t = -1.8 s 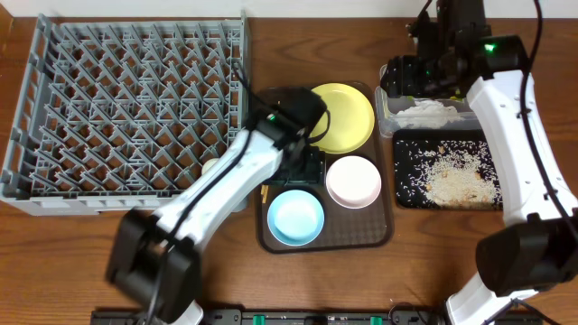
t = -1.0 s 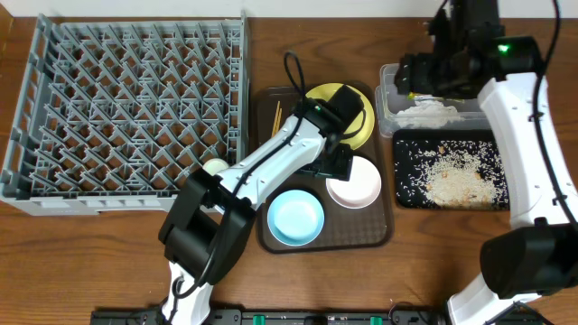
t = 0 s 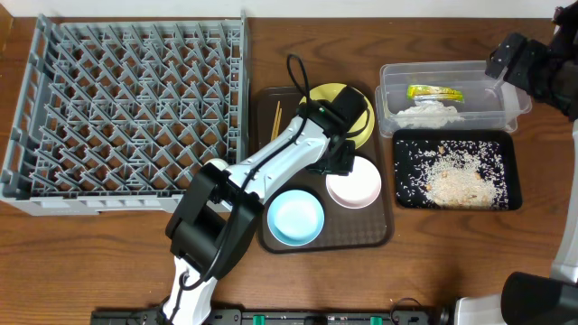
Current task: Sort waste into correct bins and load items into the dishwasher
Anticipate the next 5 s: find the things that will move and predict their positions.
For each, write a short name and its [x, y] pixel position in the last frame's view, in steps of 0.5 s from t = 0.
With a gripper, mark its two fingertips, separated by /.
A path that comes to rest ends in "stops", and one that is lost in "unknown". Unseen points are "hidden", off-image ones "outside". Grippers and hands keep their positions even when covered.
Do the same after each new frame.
pink bowl: [353, 181] [358, 183] [358, 181] [359, 169] [331, 133] [314, 112] hidden [192, 44] stops
robot's left gripper: [329, 168]/[344, 169] [329, 168]/[342, 168] [333, 183]/[341, 182] [336, 180]/[338, 180] [319, 148]/[320, 148] [244, 56]/[246, 57] [183, 12]/[184, 13] [167, 32]/[168, 33] [174, 37]/[175, 38] [178, 42]/[179, 42] [176, 34]/[177, 34]

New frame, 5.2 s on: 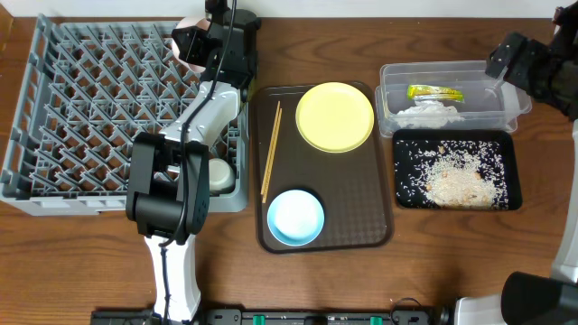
pink bowl: [191, 44] [196, 42] [206, 43] [211, 51] [214, 59] [218, 67] stops
robot's left gripper: [176, 33]/[177, 34] [181, 39]/[182, 39] [182, 41]/[190, 44] [203, 42]/[213, 46] [207, 45]/[225, 51] [230, 45]/[258, 55] [243, 77]/[284, 90] [260, 190]/[297, 191] [264, 224]/[288, 221] [264, 235]/[277, 233] [268, 233]/[280, 233]

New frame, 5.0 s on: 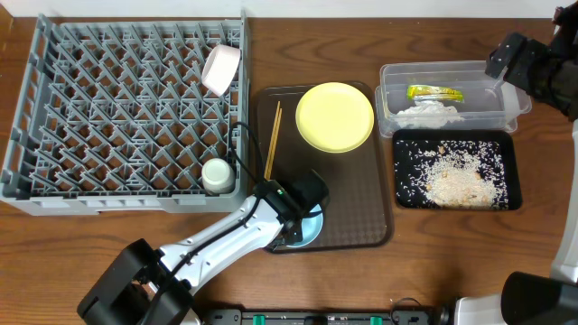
light blue bowl: [295, 219] [300, 218] [305, 226] [297, 194] [273, 123] [202, 98] [187, 100] [182, 103] [184, 108] [199, 107] [207, 114]
robot's left gripper: [268, 233]/[280, 233] [275, 231]/[282, 231] [279, 229]/[280, 229] [267, 189]/[269, 189] [244, 118]/[246, 118] [176, 91]/[178, 91] [176, 92]/[177, 92] [168, 92]/[169, 92] [171, 97]/[173, 98] [186, 102]/[187, 103] [201, 103]/[209, 108]

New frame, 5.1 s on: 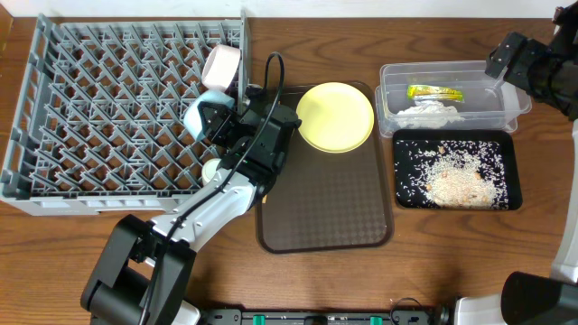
light blue bowl: [208, 115] [213, 127] [216, 130] hidden [216, 130] stops
robot's left gripper: [200, 103]/[210, 108] [200, 106]/[221, 114] [209, 86]/[246, 94] [256, 71]/[301, 75] [302, 120]/[336, 114] [299, 140]/[321, 129] [302, 140]/[318, 131] [303, 141]/[315, 134] [310, 137]/[311, 136] [298, 108]/[299, 108] [279, 84]/[290, 84]

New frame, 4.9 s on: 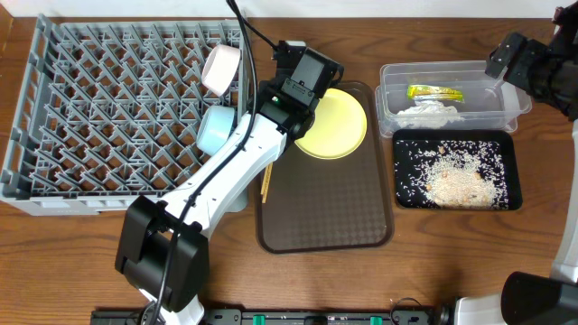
yellow plate: [329, 124] [329, 124] [329, 124] [329, 124] [331, 123] [330, 128] [330, 134] [330, 138] [330, 138] [330, 138] [334, 134]
robot's left gripper: [281, 83]/[286, 83] [293, 121]/[306, 116] [293, 141]/[306, 135] [294, 149]/[309, 142] [301, 146]/[306, 143] [304, 142]/[306, 141] [301, 121]/[302, 121] [290, 122]/[291, 122] [287, 133]/[307, 128] [287, 148]/[307, 141] [296, 145]/[312, 138]

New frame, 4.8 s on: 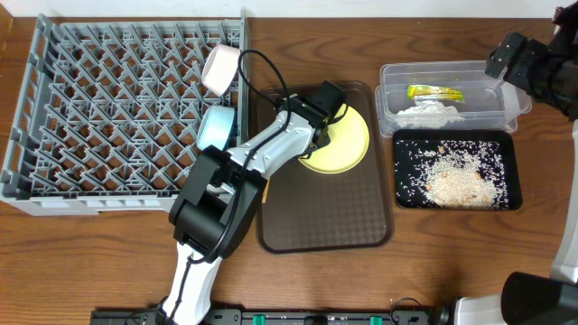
yellow plate: [331, 138] [338, 128] [340, 127] [336, 132] [329, 135] [317, 134] [305, 132] stops
robot's left gripper: [293, 147]/[312, 139] [306, 138]/[308, 137] [304, 134]/[306, 134] [297, 125]/[299, 125] [291, 123]/[292, 123] [283, 92]/[285, 92] [276, 91]/[295, 95] [265, 91]/[291, 97] [270, 95]/[294, 106] [267, 98]/[291, 109] [265, 107]/[286, 116]

